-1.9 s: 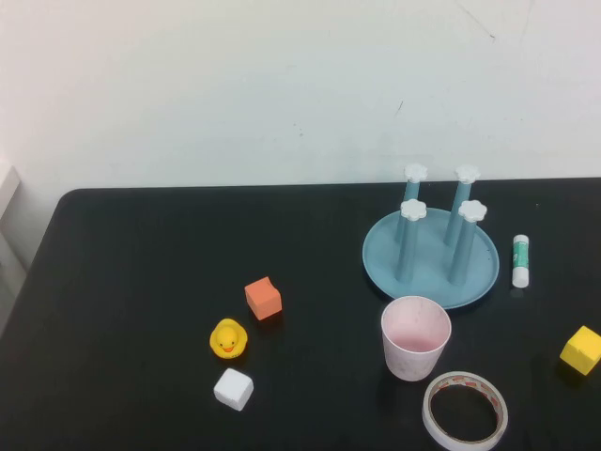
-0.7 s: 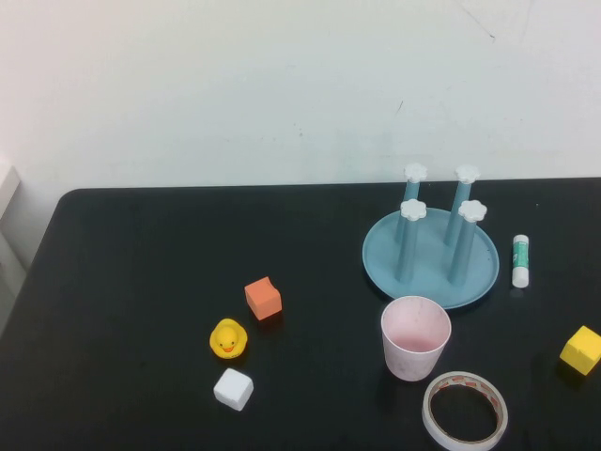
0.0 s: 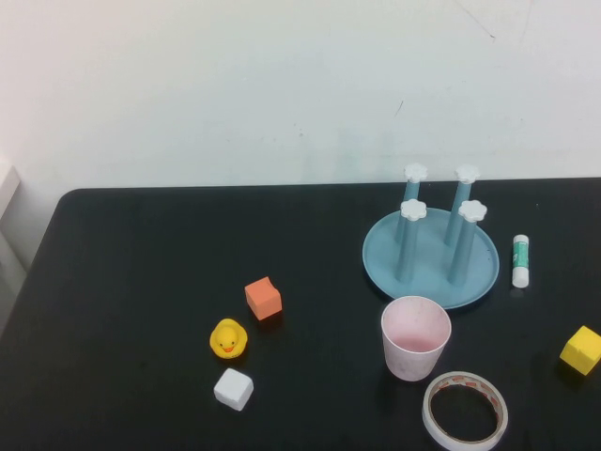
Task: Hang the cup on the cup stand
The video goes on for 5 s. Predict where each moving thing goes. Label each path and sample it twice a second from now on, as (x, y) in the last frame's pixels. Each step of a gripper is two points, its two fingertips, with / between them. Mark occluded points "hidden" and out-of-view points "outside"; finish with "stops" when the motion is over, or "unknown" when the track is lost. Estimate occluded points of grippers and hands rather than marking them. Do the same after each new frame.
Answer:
pink plastic cup: (415, 338) (415, 338) (415, 338) (415, 338) (415, 338) (416, 340) (391, 308) (288, 283) (185, 297) (110, 324) (35, 351)
robot's left gripper: outside outside outside outside outside outside outside outside outside outside (18, 361)/outside
robot's right gripper: outside outside outside outside (460, 343)/(481, 321) (413, 331)/(436, 312) (415, 309)/(417, 308) (318, 214)/(320, 211) (172, 209)/(173, 204) (146, 190)/(148, 184) outside

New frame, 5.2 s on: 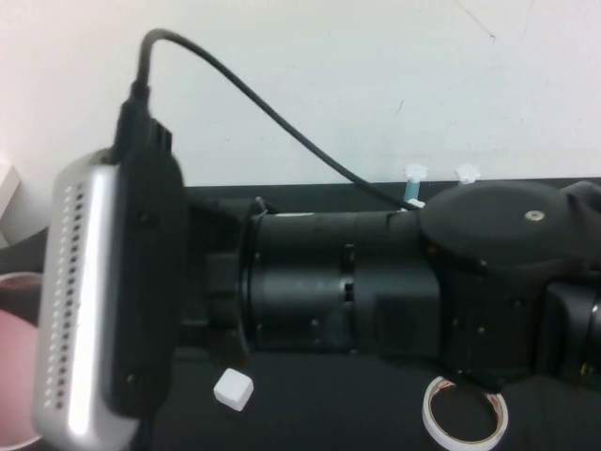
pink plastic cup: (5, 362) (0, 387) (7, 355) (44, 317) (100, 125) (254, 55) (382, 97) (418, 129) (419, 151) (416, 174) (412, 187)
robot's left gripper: (7, 354)/outside outside outside (23, 277)/(89, 291) (109, 70)/(173, 110) outside/(300, 10) (391, 70)/(434, 101) (425, 100)/(460, 127) (421, 120)/(458, 143) (420, 109)/(457, 129) (401, 13)/(402, 13)
robot's right gripper: outside outside (87, 285)/(116, 223) outside outside outside outside outside outside outside outside

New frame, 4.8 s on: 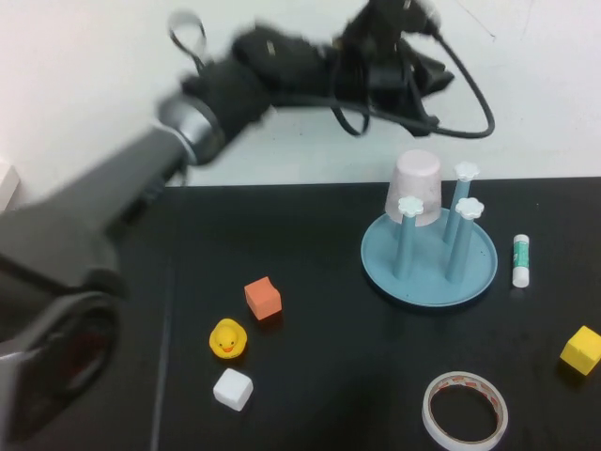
robot's left gripper: (440, 65)/(444, 69) outside outside outside (14, 368)/(14, 368) (10, 427)/(10, 427) outside outside outside stops

